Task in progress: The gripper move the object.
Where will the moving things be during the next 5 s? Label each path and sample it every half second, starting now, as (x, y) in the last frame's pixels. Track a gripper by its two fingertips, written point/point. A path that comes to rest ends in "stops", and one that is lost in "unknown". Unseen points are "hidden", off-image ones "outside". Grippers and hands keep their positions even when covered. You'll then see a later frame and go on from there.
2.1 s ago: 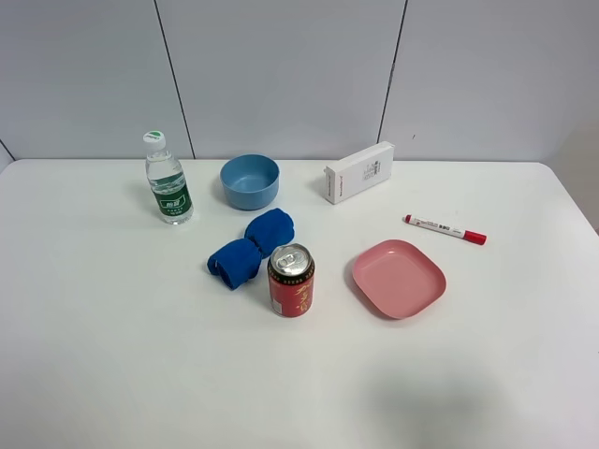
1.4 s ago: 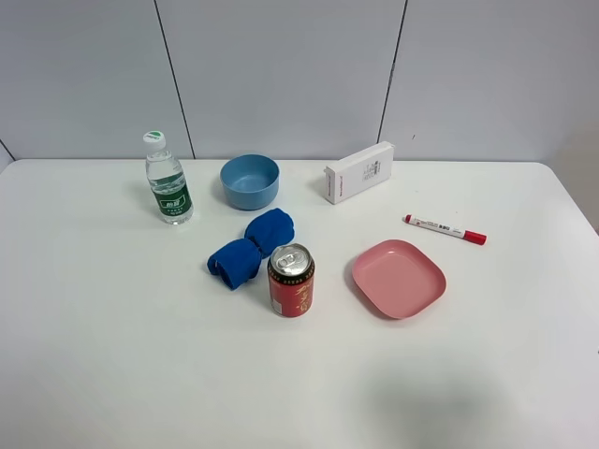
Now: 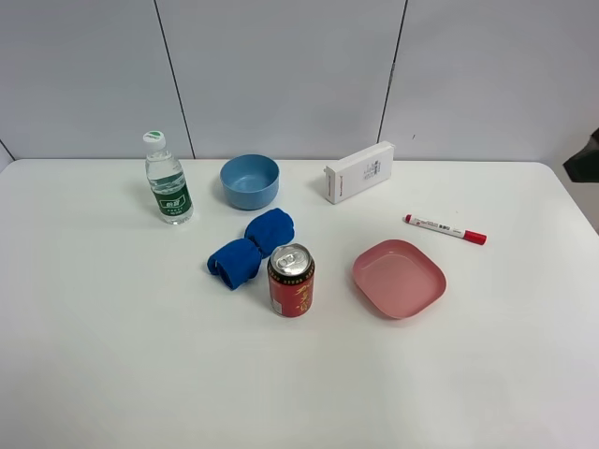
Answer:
black robot gripper: (572, 181)/(593, 138) (521, 207)/(528, 169) (476, 220)/(473, 188) (459, 223)/(455, 194) (441, 227)/(437, 199) (426, 232)/(423, 207) (424, 246)/(425, 219) (421, 246)/(424, 219) (426, 244)/(429, 218) (426, 240)/(430, 222) (427, 236)/(432, 226)

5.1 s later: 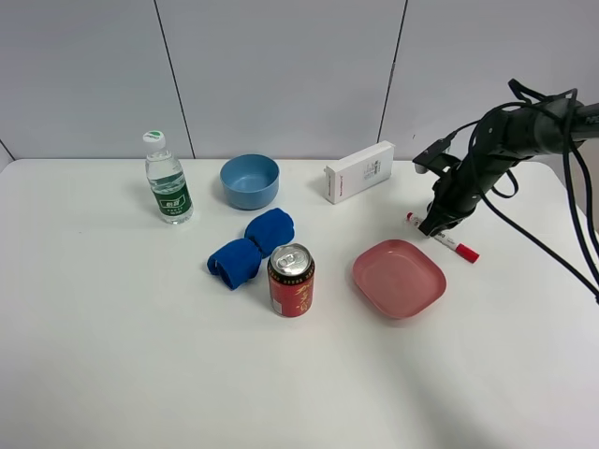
white marker with red cap: (443, 238) (416, 217) (389, 196) (361, 175) (350, 198) (339, 223) (328, 248) (326, 249) stops
black robot gripper: (427, 235)/(432, 227) (398, 215)/(404, 206) (369, 195)/(376, 185) (340, 175)/(347, 165) (334, 195)/(341, 188) (329, 217)/(336, 214) (323, 240)/(331, 239) (321, 241)/(330, 241) (306, 241)/(345, 249) (302, 209)/(361, 217) (391, 147)/(439, 147)

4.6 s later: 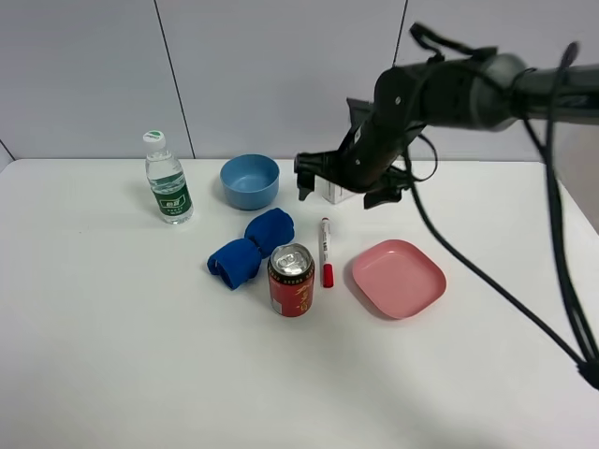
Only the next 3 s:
black robot gripper: (301, 199)/(366, 208) (426, 127)/(467, 123) (532, 66)/(552, 51) outside outside outside outside

